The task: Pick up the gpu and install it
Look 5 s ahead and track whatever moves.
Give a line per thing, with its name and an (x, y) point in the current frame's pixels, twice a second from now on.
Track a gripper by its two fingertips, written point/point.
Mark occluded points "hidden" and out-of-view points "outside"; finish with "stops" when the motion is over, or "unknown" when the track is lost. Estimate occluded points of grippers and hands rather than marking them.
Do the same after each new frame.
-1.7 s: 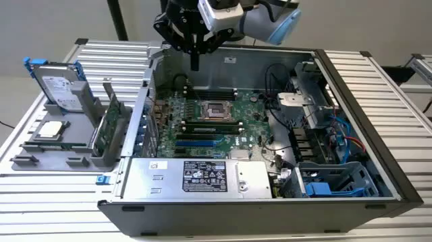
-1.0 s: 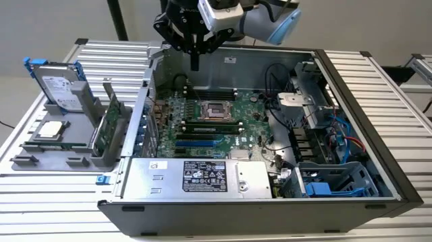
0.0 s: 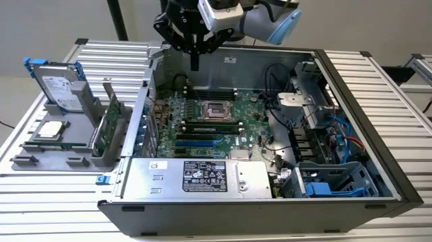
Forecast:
gripper: (194, 69)/(194, 69) (194, 69)/(194, 69) (192, 69)/(192, 69) (189, 69)/(189, 69) (188, 69)/(188, 69) (187, 69)/(187, 69) (186, 69)/(186, 69) (185, 69)/(185, 69) stops

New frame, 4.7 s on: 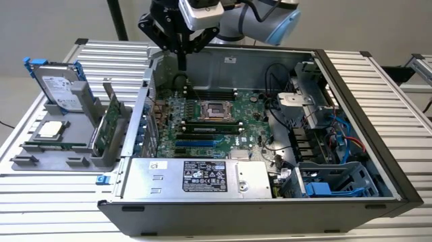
gripper: (182, 69)/(182, 69) (181, 68)/(181, 68) (180, 68)/(180, 68) (179, 68)/(179, 68) (175, 68)/(175, 68) (170, 68)/(170, 68) (165, 68)/(165, 68) (161, 68)/(161, 68) (156, 68)/(156, 68) (152, 68)/(152, 68) (149, 68)/(149, 68)

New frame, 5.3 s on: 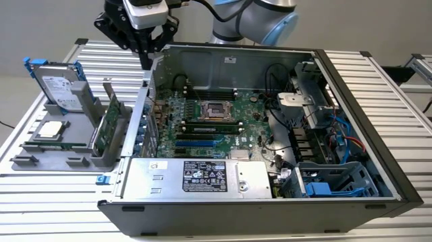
gripper: (147, 68)/(147, 68) (144, 68)/(144, 68) (141, 68)/(141, 68) (138, 68)/(138, 68) (134, 68)/(134, 68) (130, 68)/(130, 68) (127, 68)/(127, 68) (123, 67)/(123, 67) (119, 67)/(119, 67) (116, 67)/(116, 67) (113, 67)/(113, 67)

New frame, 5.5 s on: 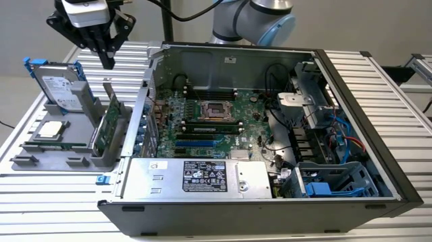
gripper: (109, 67)/(109, 67) (106, 67)/(106, 67) (102, 67)/(102, 67) (97, 67)/(97, 67) (92, 67)/(92, 67) (87, 67)/(87, 67) (82, 67)/(82, 67) (79, 67)/(79, 67) stops

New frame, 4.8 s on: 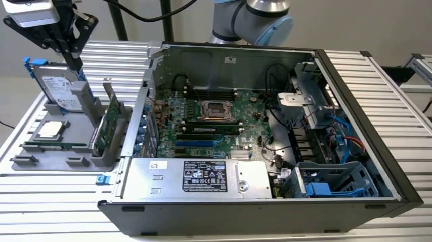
gripper: (76, 68)/(76, 68) (76, 68)/(76, 68) (98, 63)/(48, 61) (98, 64)/(48, 61) (98, 64)/(48, 61) (98, 65)/(49, 62) (99, 66)/(49, 63) (99, 66)/(50, 64) (99, 68)/(50, 65) (100, 69)/(51, 67) (100, 71)/(51, 69)

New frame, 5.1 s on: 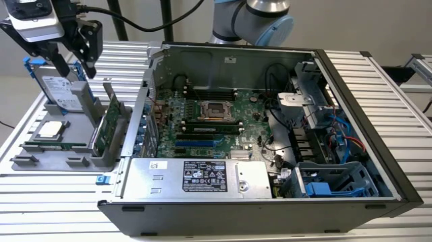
gripper: (100, 72)/(52, 69) (101, 74)/(52, 71) (101, 76)/(53, 73) (102, 77)/(54, 75) (103, 79)/(55, 77) (103, 81)/(56, 79) (104, 82)/(57, 80) (104, 84)/(58, 82) (105, 86)/(59, 84) (106, 88)/(60, 86) (106, 91)/(60, 89)

